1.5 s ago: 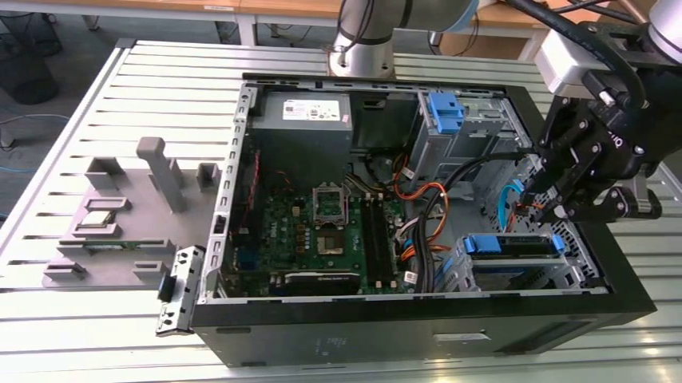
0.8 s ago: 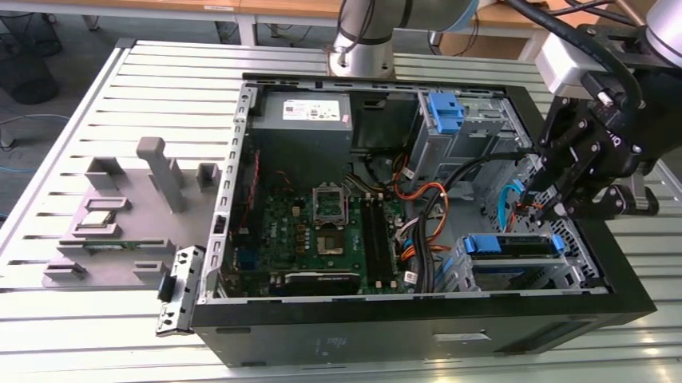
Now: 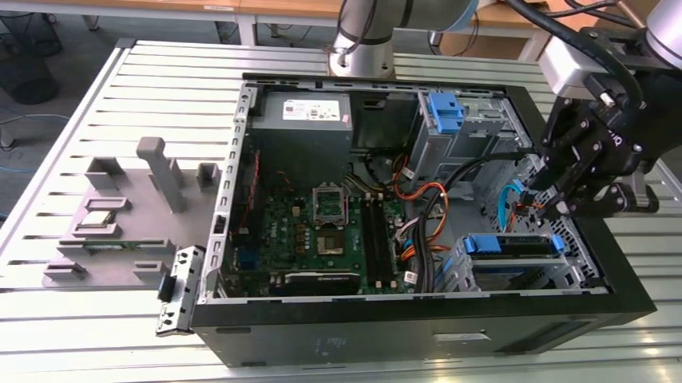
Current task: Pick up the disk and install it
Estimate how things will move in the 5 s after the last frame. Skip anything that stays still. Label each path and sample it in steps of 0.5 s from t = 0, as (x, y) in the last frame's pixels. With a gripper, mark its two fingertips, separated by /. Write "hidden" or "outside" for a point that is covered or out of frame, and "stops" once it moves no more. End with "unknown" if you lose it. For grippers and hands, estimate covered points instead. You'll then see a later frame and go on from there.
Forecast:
gripper: (536, 188)/(546, 214) (538, 187)/(547, 212) (536, 186)/(545, 211) (533, 186)/(542, 211) (528, 188)/(537, 212) (523, 189)/(531, 214) (522, 189)/(530, 214) (521, 190)/(529, 215) (521, 190)/(529, 215) (521, 191)/(529, 214) (523, 197)/(527, 208)

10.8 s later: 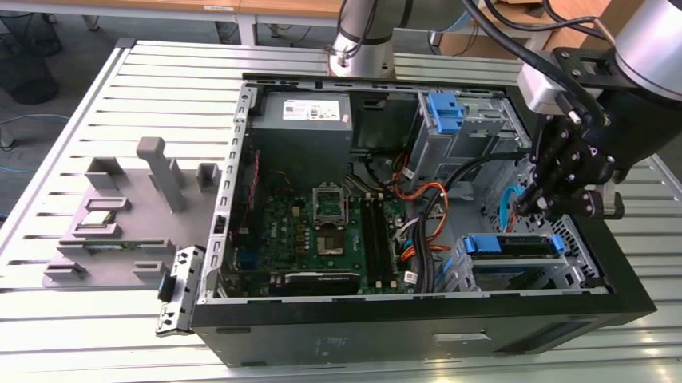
gripper: (527, 204)/(528, 209) (529, 209)/(531, 214) (534, 215)/(536, 220) (534, 219)/(536, 224) (529, 222)/(531, 227) (527, 224)/(529, 229) stops

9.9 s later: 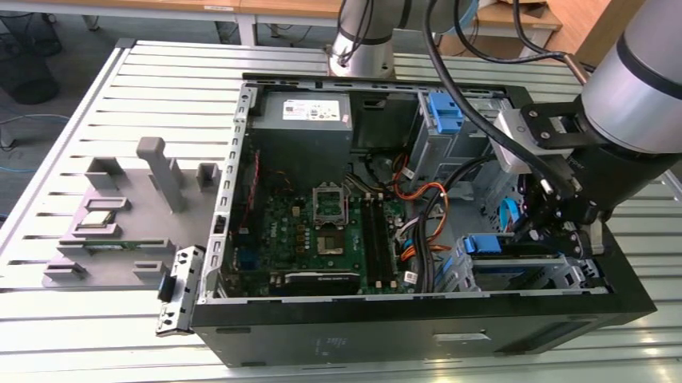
gripper: (521, 232)/(523, 237) (521, 232)/(522, 237) (520, 233)/(522, 238) (519, 233)/(521, 238) (519, 233)/(521, 238) (518, 234)/(520, 239) (518, 234)/(520, 239) (516, 229)/(522, 245) (518, 227)/(524, 243) (522, 222)/(529, 238) (526, 217)/(533, 234)

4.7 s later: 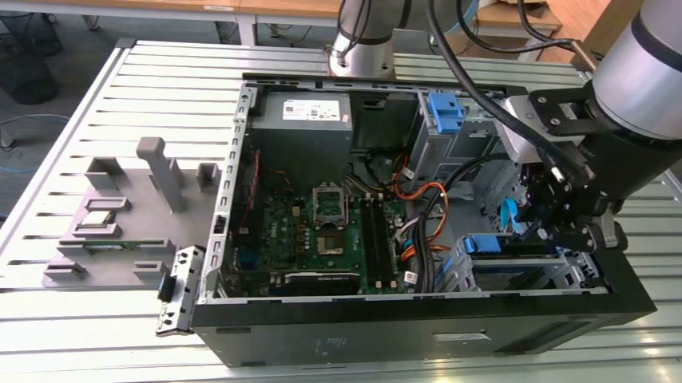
gripper: (524, 220)/(531, 236) (526, 217)/(533, 234) (526, 217)/(533, 234) (520, 218)/(527, 234) (514, 218)/(520, 235) (514, 218)/(520, 235) (516, 215)/(523, 232) (517, 214)/(524, 231) (521, 214)/(528, 231) (530, 214)/(537, 231) (537, 214)/(544, 231)

